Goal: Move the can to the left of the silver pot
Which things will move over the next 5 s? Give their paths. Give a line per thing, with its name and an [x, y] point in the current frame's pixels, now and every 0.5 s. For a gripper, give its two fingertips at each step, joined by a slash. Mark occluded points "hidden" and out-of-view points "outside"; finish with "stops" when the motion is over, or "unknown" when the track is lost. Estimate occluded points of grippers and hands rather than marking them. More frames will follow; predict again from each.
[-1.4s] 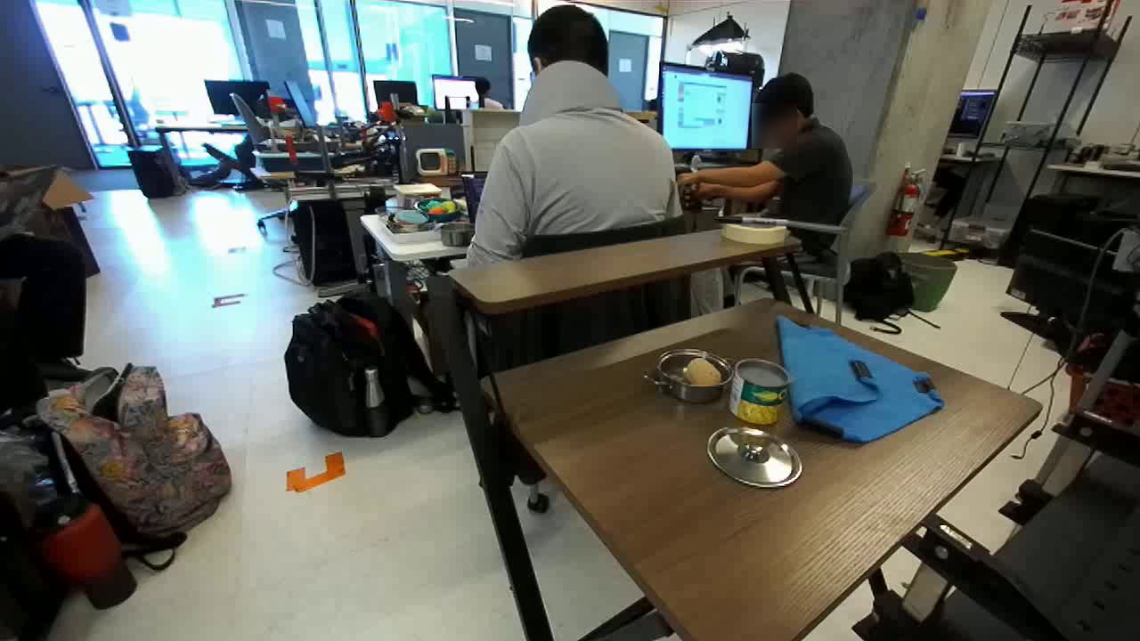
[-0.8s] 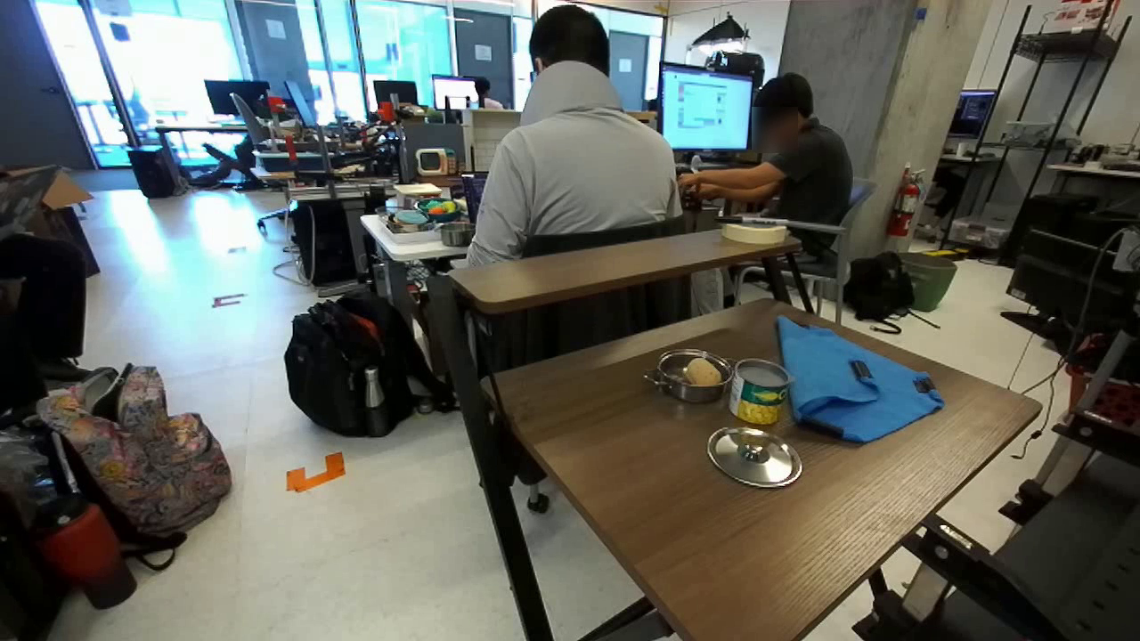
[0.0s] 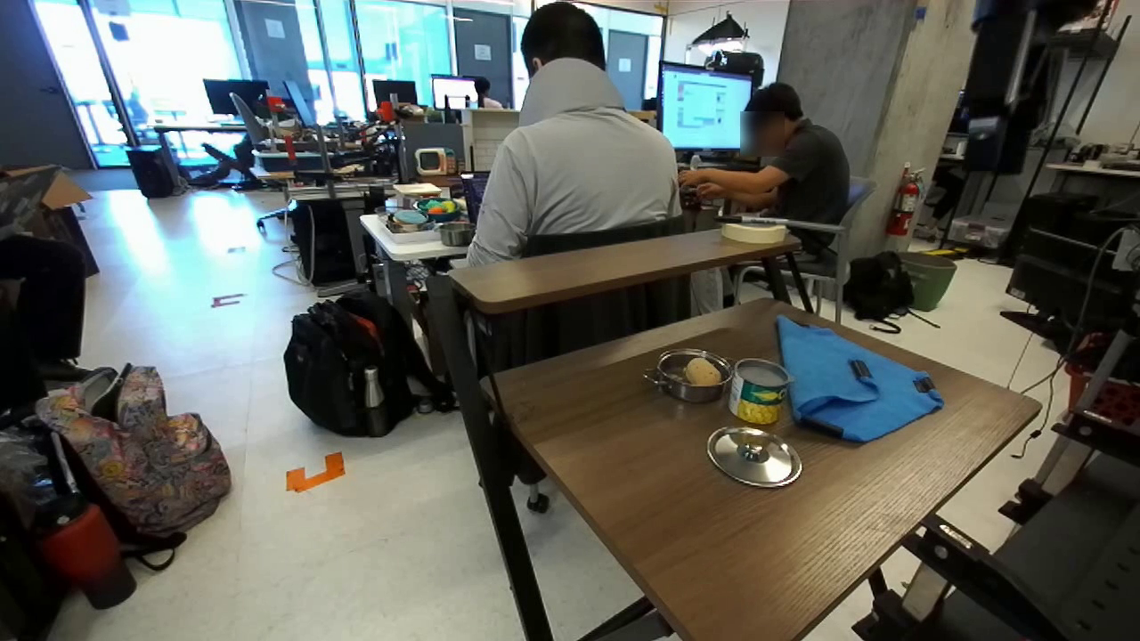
gripper: [1007, 175]/[982, 172] [894, 266]/[859, 277] [840, 329]/[805, 345] [806, 354]/[773, 375] [783, 362]/[749, 385] [776, 366]/[741, 389] [776, 366]/[742, 389] [776, 366]/[741, 390] [771, 366]/[737, 391] [775, 370]/[743, 394] [771, 377]/[746, 396]

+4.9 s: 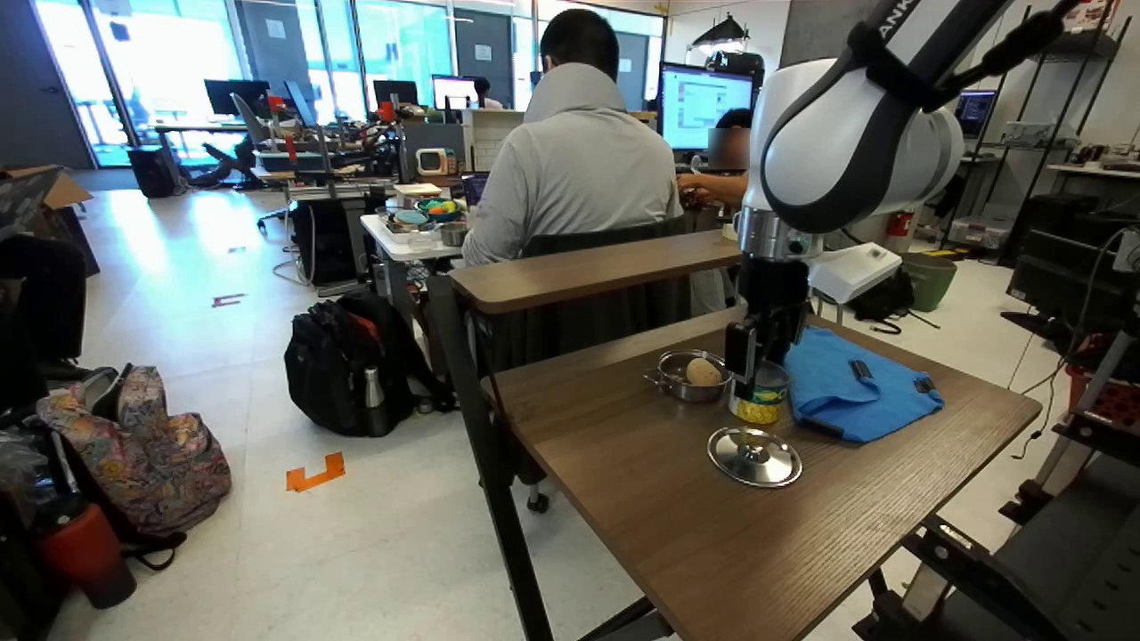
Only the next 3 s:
can with yellow-green label: [759, 392] [741, 385] [696, 370] [609, 353] [574, 368] [578, 384] [588, 392]
gripper: [771, 377]/[746, 396] [768, 379]/[746, 401] [709, 345]/[689, 373] [619, 325]/[593, 353] [582, 347]/[555, 377] [599, 370]/[574, 398] [608, 372]/[575, 410]

